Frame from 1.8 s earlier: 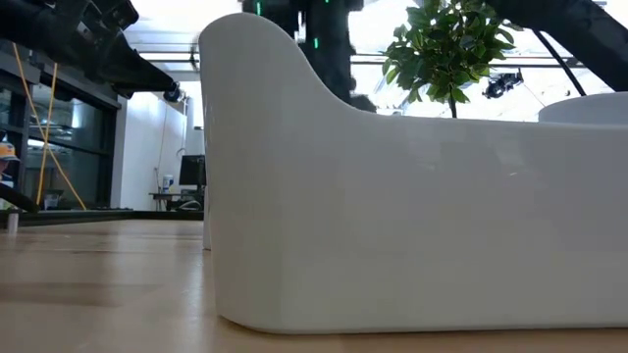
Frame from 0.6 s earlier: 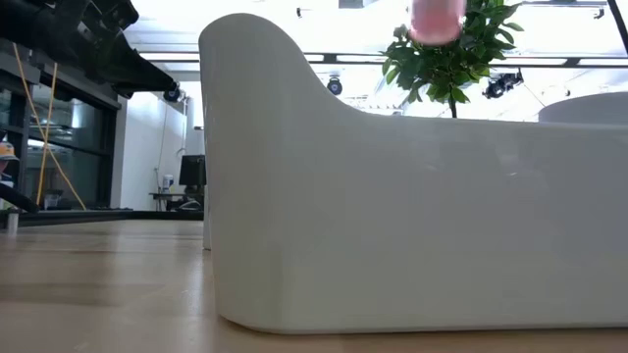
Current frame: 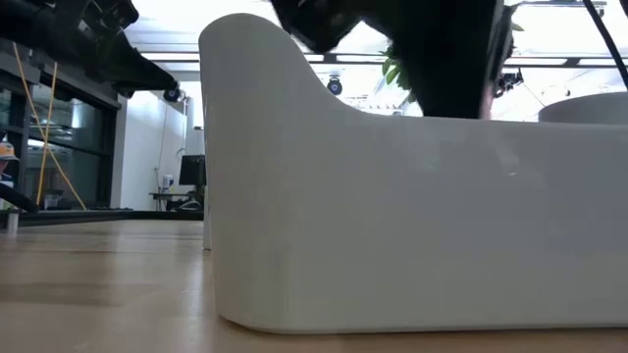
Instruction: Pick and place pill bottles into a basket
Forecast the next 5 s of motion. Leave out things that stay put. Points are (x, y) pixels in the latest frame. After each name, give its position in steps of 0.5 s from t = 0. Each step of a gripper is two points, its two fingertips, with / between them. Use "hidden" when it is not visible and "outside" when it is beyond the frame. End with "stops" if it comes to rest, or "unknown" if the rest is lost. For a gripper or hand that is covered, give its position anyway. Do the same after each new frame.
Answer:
pink pill bottle: (465, 142) (448, 152) (455, 152) hidden hidden hidden hidden hidden hidden hidden hidden
robot's left gripper: (177, 85)/(173, 78) (178, 83)/(174, 76) (178, 83)/(174, 76) (178, 83)/(174, 76) (178, 83)/(174, 76) (178, 82)/(173, 75) (178, 82)/(173, 75) (178, 82)/(173, 75) (178, 81)/(174, 73) (186, 73)/(181, 65) (156, 72)/(145, 64)
robot's right gripper: (451, 158)/(458, 162) (432, 166)/(442, 169) (442, 164)/(450, 167) (427, 158)/(449, 169) (421, 91)/(450, 124) (325, 50)/(361, 89) outside/(280, 28) outside outside outside (463, 28)/(461, 54)

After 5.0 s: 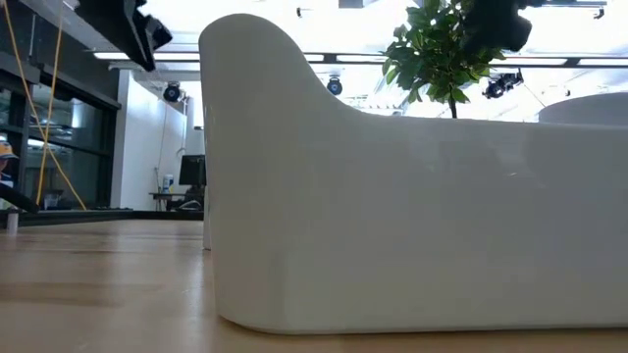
robot's left gripper: (156, 72)/(145, 64) (191, 105)/(181, 98) (232, 134)/(224, 130) (253, 136)/(239, 129) (260, 162)/(246, 153) (262, 169)/(245, 155) (264, 193)/(248, 184) (265, 211)/(249, 206) (266, 209)/(256, 205) (262, 179)/(248, 172) (296, 85)/(283, 54)
robot's right gripper: (463, 28)/(461, 54) (480, 31)/(480, 58) (495, 45)/(497, 72) (498, 49)/(500, 75) (500, 51)/(502, 77) (502, 51)/(504, 77) (504, 52)/(505, 78) (506, 52)/(507, 78) (506, 52)/(507, 78) (506, 53)/(507, 79) (509, 57)/(510, 81)

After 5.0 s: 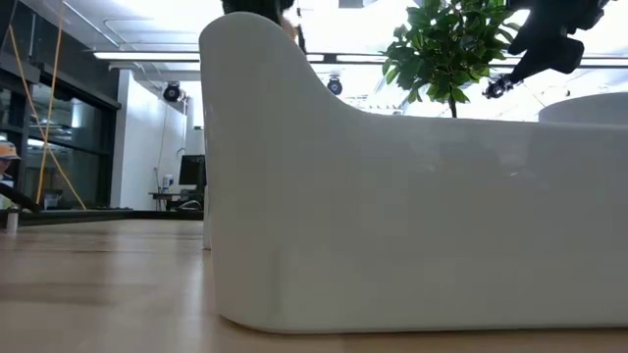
orange pill bottle: (279, 61) (286, 22) (313, 96) hidden hidden hidden hidden hidden hidden hidden hidden
robot's left gripper: (296, 85)/(283, 54) (319, 45)/outside (351, 136)/(332, 94) (347, 161)/(325, 145) (363, 102)/(351, 82) (265, 118)/(236, 106) (248, 145)/(212, 133) (265, 154)/(237, 146) (263, 155)/(237, 147) (242, 179)/(214, 174) (261, 180)/(236, 173)
robot's right gripper: (509, 57)/(510, 81) (509, 49)/(509, 77) (509, 57)/(509, 85) (524, 50)/(518, 82) (533, 48)/(523, 81) stops

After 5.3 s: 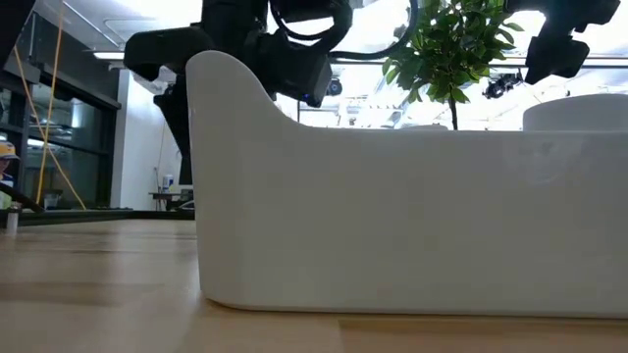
white pill bottle: hidden hidden hidden hidden hidden (292, 12) (298, 75) (306, 164) (307, 194) stops
robot's left gripper: (249, 199)/(222, 196) (262, 201)/(238, 196) (256, 200)/(239, 196) (242, 173)/(225, 166) (296, 85)/(287, 61) outside (353, 80)/(343, 35) (356, 140)/(343, 114) (364, 129)/(352, 96) (371, 42)/(376, 11) (346, 7)/outside
robot's right gripper: (537, 50)/(527, 83) (539, 52)/(528, 84) (541, 54)/(530, 85) (541, 53)/(530, 85) (541, 53)/(530, 85) (540, 53)/(530, 85) (537, 53)/(530, 85) (540, 51)/(533, 84) (547, 49)/(537, 84) (556, 42)/(539, 79) outside/(535, 31)

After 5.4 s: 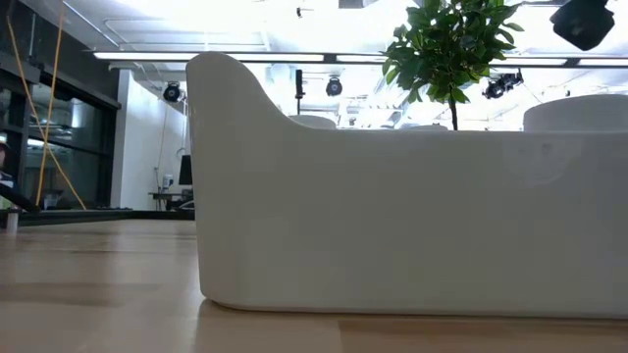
robot's left gripper: outside outside (200, 7)/outside (172, 28)/outside (167, 68)/(170, 45) (169, 57)/(167, 34) (156, 56)/(147, 30) (161, 78)/(152, 53) (166, 92)/(157, 69) (168, 99)/(160, 84) (170, 112)/(162, 101)
robot's right gripper: outside/(552, 20) outside/(546, 19) outside/(548, 14) outside/(544, 20) outside/(532, 2) outside/(507, 22) (506, 18)/(488, 52) (498, 32)/(483, 64) (494, 40)/(481, 69) (484, 89)/(482, 115) (493, 90)/(482, 109)

